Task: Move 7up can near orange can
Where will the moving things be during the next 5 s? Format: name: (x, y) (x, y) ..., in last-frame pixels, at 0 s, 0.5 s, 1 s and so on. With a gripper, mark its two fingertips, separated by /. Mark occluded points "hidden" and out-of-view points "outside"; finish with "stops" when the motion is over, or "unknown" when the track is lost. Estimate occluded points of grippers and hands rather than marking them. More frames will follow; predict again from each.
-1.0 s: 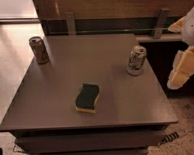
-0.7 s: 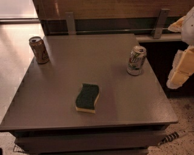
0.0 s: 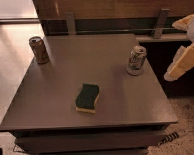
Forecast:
7up can: (136, 61) (136, 61) (136, 61) (136, 61) (136, 61) (136, 61) (135, 61) (134, 62) (132, 63) (131, 62) (128, 55)
robot gripper: (166, 78)/(173, 25) (158, 75)/(169, 31) (150, 72)/(165, 37) (144, 72)/(156, 40) (140, 73)/(151, 42) (135, 75)/(148, 44) (133, 73)/(144, 47) (131, 69)/(140, 50) (129, 65)/(136, 52) (127, 63)/(135, 50) (124, 56)/(132, 44)

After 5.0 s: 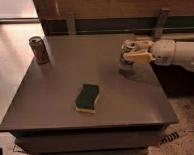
7up can: (128, 55) (111, 46) (94, 37) (85, 39) (76, 40) (67, 44) (61, 50) (56, 51) (53, 51) stops
robot gripper: (124, 56)/(132, 44) (106, 46)/(113, 35) (89, 36)/(94, 26) (80, 37)/(85, 28) (71, 39)/(76, 30) (62, 42)/(67, 33) (55, 49)/(60, 40) (50, 50)/(55, 41) (47, 51)/(53, 41) stops

